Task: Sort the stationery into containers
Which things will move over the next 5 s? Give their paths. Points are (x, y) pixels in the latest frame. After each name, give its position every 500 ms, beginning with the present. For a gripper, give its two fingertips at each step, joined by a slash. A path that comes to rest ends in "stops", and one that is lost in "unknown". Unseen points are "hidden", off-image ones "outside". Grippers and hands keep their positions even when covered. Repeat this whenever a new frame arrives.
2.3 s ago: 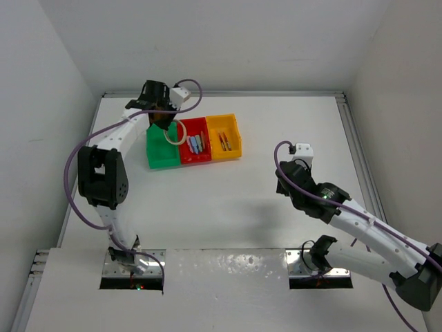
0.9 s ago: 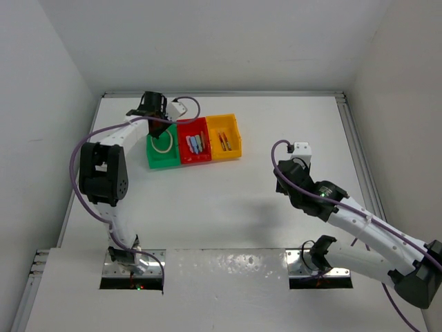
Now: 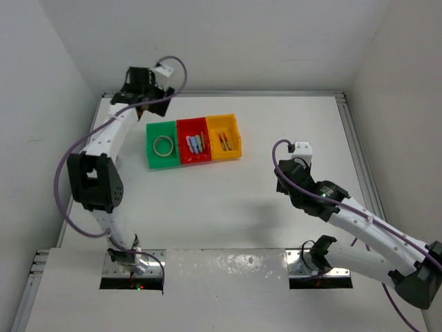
wide white tape roll: (109, 160) (109, 160) (109, 160) (109, 160) (109, 160) (106, 155) (144, 125) (163, 125) (163, 136) (160, 138) (163, 142)
robot's left gripper: (151, 101)/(164, 107) (77, 143)/(91, 139) (88, 164)/(96, 161) (91, 161)/(97, 159) (92, 158)/(98, 155) (101, 165)/(102, 165) (126, 103)/(127, 103) (153, 132)/(154, 132) (157, 134)/(157, 134) (150, 137)/(151, 137) (156, 141)/(157, 141)
robot's right gripper: (282, 178)/(293, 178) (279, 179)/(290, 178) (274, 177)/(285, 176) (275, 177)/(286, 176) (274, 176)/(285, 176) (274, 176)/(285, 176) (274, 176)/(284, 176) (276, 177)/(287, 177) stops

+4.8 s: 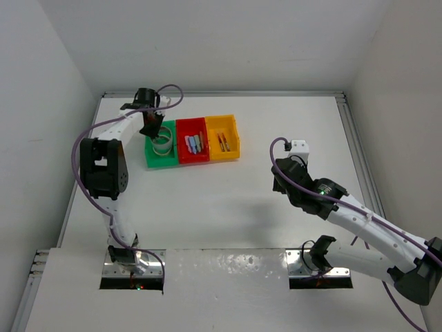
small clear tape roll: hidden hidden hidden hidden (105, 181) (103, 181) (103, 181) hidden hidden (161, 147) (162, 146)
robot's left gripper: (154, 137)/(155, 137) (154, 139)/(161, 142) (155, 124)/(165, 127) (115, 120)/(129, 121) (91, 188)/(114, 184) (99, 186)/(112, 183) (102, 183)/(111, 182) (138, 128)/(147, 131) (152, 140)/(160, 144) (155, 144)/(164, 148) (154, 139)/(166, 145)

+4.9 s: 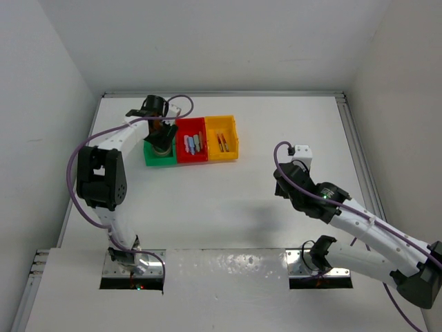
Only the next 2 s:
robot's left gripper: (154, 142)/(166, 149) (121, 117)/(135, 116) (93, 165)/(109, 156) (88, 165)/(105, 156) (88, 165)/(105, 157)
robot's right gripper: (280, 182)/(290, 183) (279, 182)/(298, 183) (278, 173)/(305, 174) (287, 164)/(312, 171) (290, 162)/(314, 170)

